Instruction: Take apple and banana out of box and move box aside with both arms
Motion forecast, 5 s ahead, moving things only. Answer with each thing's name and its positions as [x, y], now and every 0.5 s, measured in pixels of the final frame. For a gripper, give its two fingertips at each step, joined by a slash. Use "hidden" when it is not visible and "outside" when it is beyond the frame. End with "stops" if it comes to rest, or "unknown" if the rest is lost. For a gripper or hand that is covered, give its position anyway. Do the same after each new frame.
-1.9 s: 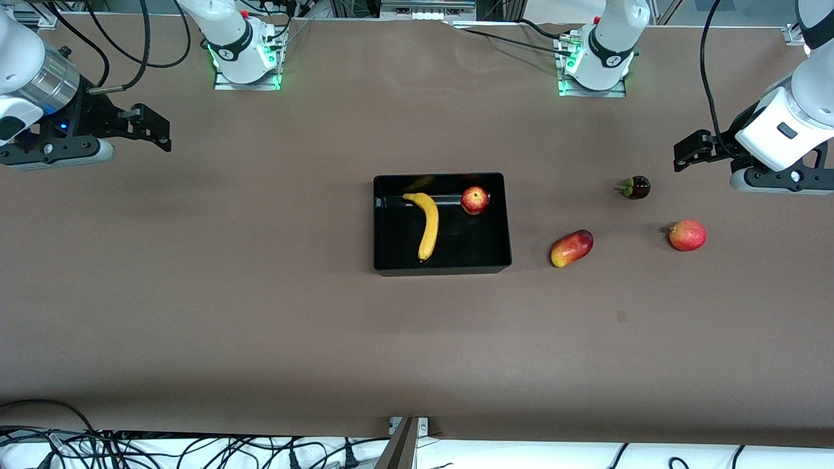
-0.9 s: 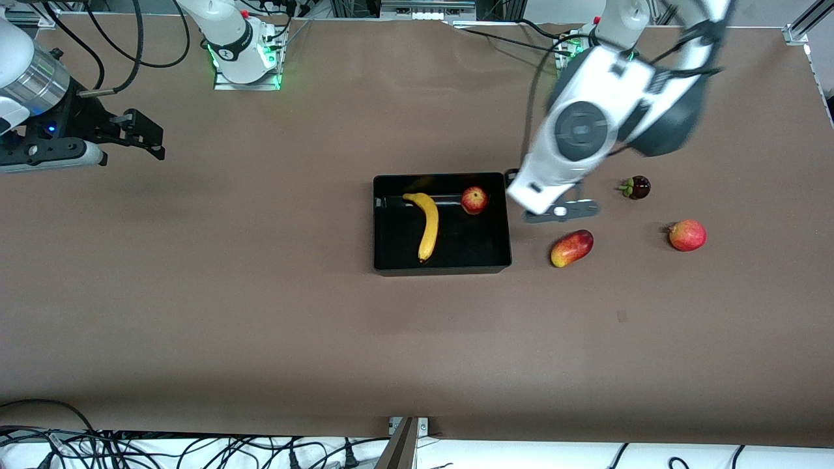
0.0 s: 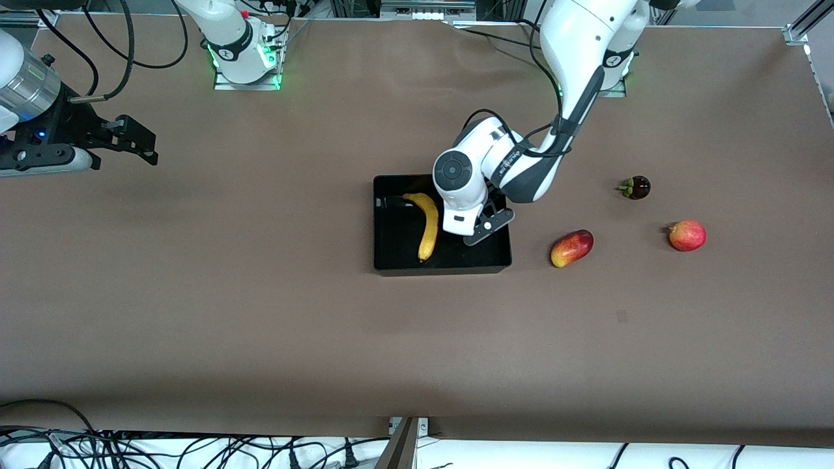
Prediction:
red apple: hidden hidden [476, 199] [476, 200] [477, 202] hidden [650, 253] [633, 244] stops
robot's left gripper: [462, 220]/[490, 201] [465, 214]/[492, 194] [466, 210]/[487, 195] [464, 213]/[485, 199] [473, 212]/[497, 197] [550, 234]/[581, 226] [629, 256]/[660, 256] [624, 252]/[652, 257] [624, 244]/[660, 250] [553, 214]/[591, 233] [442, 210]/[473, 229]
robot's right gripper: [101, 165]/[153, 161] [101, 165]/[153, 161] [100, 165]/[153, 161] [100, 165]/[153, 161] [100, 165]/[153, 161] [99, 166]/[152, 162] [90, 170]/[142, 168] [82, 172]/[133, 172] stops

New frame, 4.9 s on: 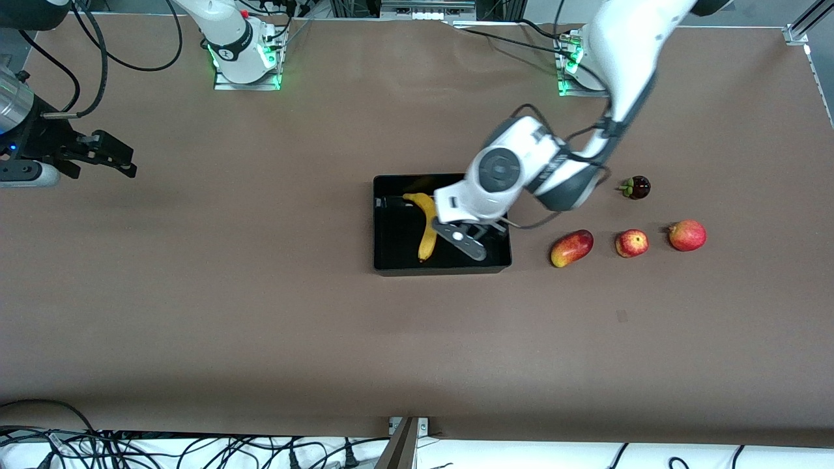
yellow banana: [426, 224] [426, 224] [421, 224] [420, 223] [427, 222] [493, 232] [596, 258] [647, 288] [665, 298] stops
robot's left gripper: [457, 214]/[487, 235] [408, 208]/[438, 222] [402, 214]/[429, 225] [412, 225]/[425, 229] [428, 219]/[428, 219] [496, 233]/[496, 234] [609, 259]/[611, 260] [645, 285]/[655, 290] [666, 297]/[681, 309] [656, 280]/[685, 310] [672, 217]/[714, 246]

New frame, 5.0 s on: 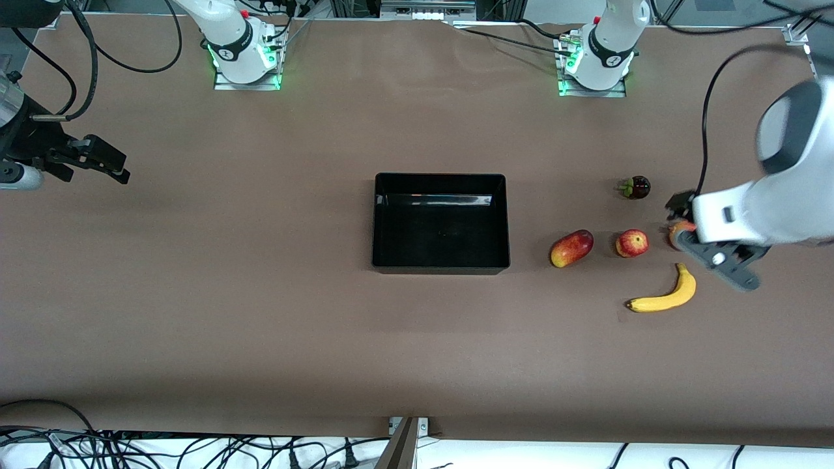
black box: [442, 223] [442, 223] [442, 223] [442, 223] [442, 223] [442, 223] [442, 223] [420, 226] [377, 232] [334, 238] [291, 242]
robot's left gripper: [671, 219]/[712, 249] [687, 193]/[741, 203] [703, 184]/[756, 187] [699, 180]/[753, 183] [697, 179]/[751, 181] [698, 178]/[752, 180] [698, 177]/[752, 179] [696, 174]/[750, 176] stops
robot's right gripper: [73, 177]/[124, 179] [73, 177]/[125, 180] [81, 183]/[132, 185] [118, 178]/[167, 176] [252, 194]/[293, 193] [333, 198]/[369, 202] [361, 203]/[389, 207] [374, 207]/[376, 208] [361, 215]/[363, 215] [290, 222]/[292, 222] [204, 228]/[206, 227]

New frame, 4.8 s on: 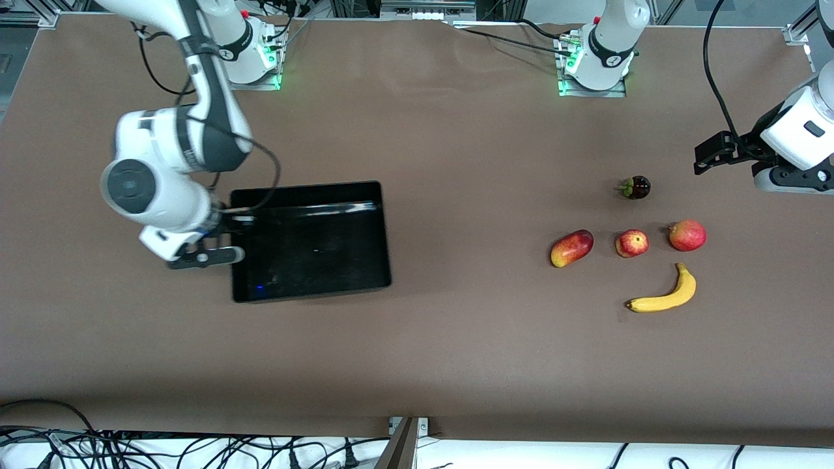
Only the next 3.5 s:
black box: [310, 241] [267, 242] [227, 244] [228, 249] [233, 250] stops
robot's right gripper: [237, 229]/[239, 229] [172, 226]/[174, 225] [168, 231]/[169, 231] [172, 233]/[173, 233] [164, 241]/[186, 240] [180, 237]/[218, 237] [134, 186]/[180, 183] [97, 139]/[147, 135]

